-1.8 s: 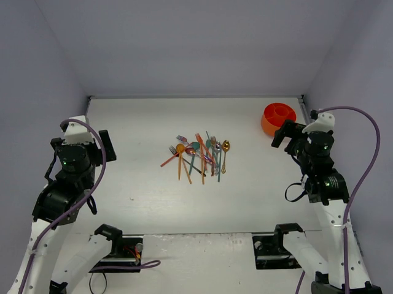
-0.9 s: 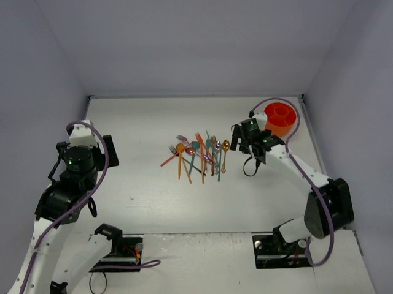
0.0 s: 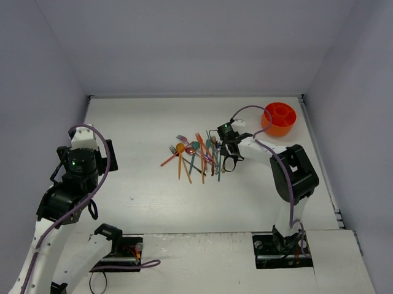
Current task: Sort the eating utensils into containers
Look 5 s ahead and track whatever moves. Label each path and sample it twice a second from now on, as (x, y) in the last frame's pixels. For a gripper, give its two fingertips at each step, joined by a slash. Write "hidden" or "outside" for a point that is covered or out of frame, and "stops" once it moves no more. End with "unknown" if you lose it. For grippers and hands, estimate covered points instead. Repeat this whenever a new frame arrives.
gold spoon: (225, 155) (225, 155) (227, 152) (251, 128) (282, 110) (297, 101) (296, 102) (294, 107) hidden hidden (292, 113)
robot's left gripper: (81, 158)/(110, 154) (82, 159)/(111, 155) (83, 161)/(111, 157) (85, 165)/(113, 161) (91, 164)/(118, 160) (95, 162)/(122, 159) (96, 161)/(123, 157) (100, 162)/(126, 159) stops
robot's right gripper: (226, 153)/(231, 154) (223, 153)/(228, 154) (226, 154)/(228, 154) (256, 122)/(258, 123) (296, 104)/(298, 105) (299, 99)/(300, 100) (297, 99)/(298, 100) (294, 106)/(296, 106) (292, 110)/(296, 112) (295, 101)/(304, 104) (239, 122)/(252, 124)

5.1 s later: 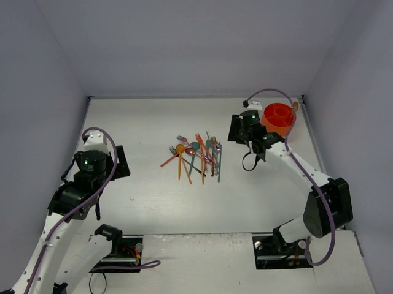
silver spoon: (217, 157) (217, 157) (217, 157) (217, 157) (217, 157) (217, 157) (217, 157) (218, 154) (244, 120) (295, 109) (297, 105)
orange knife: (203, 165) (203, 165) (203, 165) (203, 165) (203, 165) (203, 165) (203, 165) (201, 165) (195, 168) stops
robot's left gripper: (100, 166)/(125, 162) (100, 173)/(125, 169) (100, 173)/(126, 169) (101, 173)/(126, 169) (101, 173)/(127, 169) (101, 173)/(127, 169) (101, 173)/(127, 169) (100, 173)/(126, 169) (99, 173)/(125, 169) (99, 173)/(125, 168) (101, 169)/(127, 165)
robot's right gripper: (230, 133)/(242, 134) (216, 158)/(219, 158) (215, 153)/(218, 154) (216, 153)/(218, 153) (217, 153)/(220, 153) (216, 153)/(219, 154) (216, 155)/(218, 155) (216, 146)/(218, 147) (245, 109)/(247, 109) (306, 98)/(308, 99) (298, 103)/(300, 104)

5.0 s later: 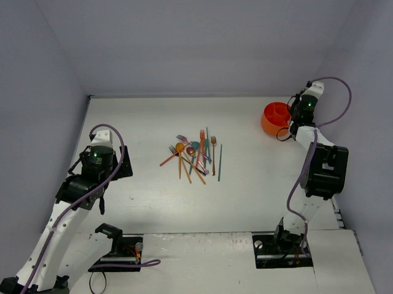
silver spoon: (297, 105) (297, 101) hidden hidden (295, 114) stops
orange knife: (194, 168) (194, 168) (194, 168) (194, 168) (194, 168) (194, 168) (194, 168) (194, 168) (202, 167) stops
robot's left gripper: (101, 169)/(127, 165) (105, 171)/(130, 168) (105, 171)/(130, 167) (105, 171)/(130, 167) (104, 168)/(129, 163) (108, 171)/(133, 167) (109, 176)/(133, 171) (110, 177)/(134, 172) stops
robot's right gripper: (298, 103)/(300, 104) (298, 98)/(300, 99) (294, 109)/(296, 109) (294, 102)/(303, 105) (245, 105)/(256, 105) (209, 149)/(216, 148) (190, 157)/(195, 155) (192, 159)/(196, 157) (197, 159)/(201, 156) (196, 159)/(201, 155) (201, 155)/(205, 152)

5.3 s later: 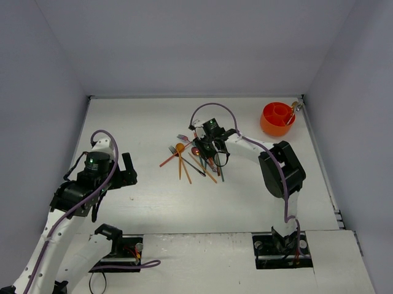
iridescent copper spoon: (203, 159) (203, 159) (203, 159) (202, 158) (199, 150) (228, 120) (285, 92) (296, 99) hidden hidden hidden
robot's right gripper: (202, 157)/(205, 154) (201, 159)/(204, 156) (202, 160)/(204, 158) (201, 160)/(203, 158) (198, 157)/(199, 155) (211, 116)/(213, 115) (297, 88)/(300, 89) (294, 99)/(296, 100) (293, 102)/(295, 102) (289, 109)/(293, 111) (289, 96)/(296, 97)

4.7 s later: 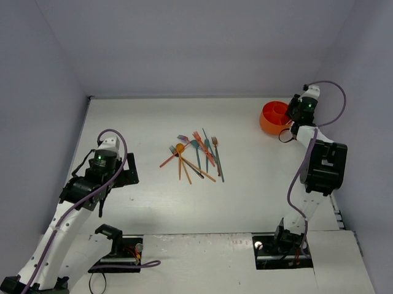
teal spoon: (197, 153) (197, 153) (197, 153) (197, 153) (198, 153) (198, 153) (210, 125) hidden hidden hidden hidden
robot's right gripper: (290, 107)/(295, 108) (274, 93)/(282, 94) (222, 132)/(228, 131) (195, 152)/(200, 151) (194, 151)/(199, 150) (196, 148)/(199, 148) (203, 121)/(205, 121) (290, 100)/(292, 102) (304, 100)/(306, 101) (300, 100)/(302, 102) (300, 98)/(302, 100)

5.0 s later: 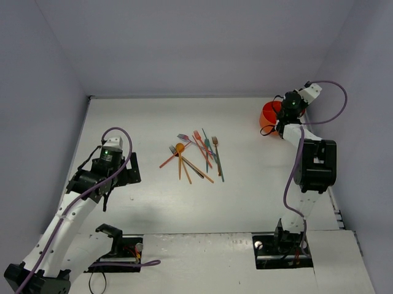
orange spoon: (180, 159) (180, 159) (180, 159) (180, 159) (180, 159) (180, 159) (180, 159) (182, 159) (189, 150) (200, 143) (219, 143)
orange chopstick: (185, 166) (185, 166) (185, 166) (185, 166) (185, 166) (185, 166) (186, 166) (196, 169) stops
robot's left gripper: (113, 179)/(137, 175) (113, 179)/(137, 175) (113, 179)/(137, 175) (116, 177)/(140, 172) (149, 168)/(168, 167) (170, 171)/(179, 171) (177, 167)/(184, 168) (181, 166)/(183, 166) (188, 158)/(190, 158) (198, 153)/(200, 153) (215, 154)/(216, 155)
robot's right gripper: (300, 99)/(302, 100) (294, 107)/(297, 109) (288, 109)/(293, 113) (265, 92)/(278, 97) (255, 129)/(269, 133) (253, 142)/(265, 145) (254, 146)/(267, 149) (255, 148)/(268, 151) (255, 149)/(269, 152) (249, 146)/(262, 148) (242, 129)/(255, 131)

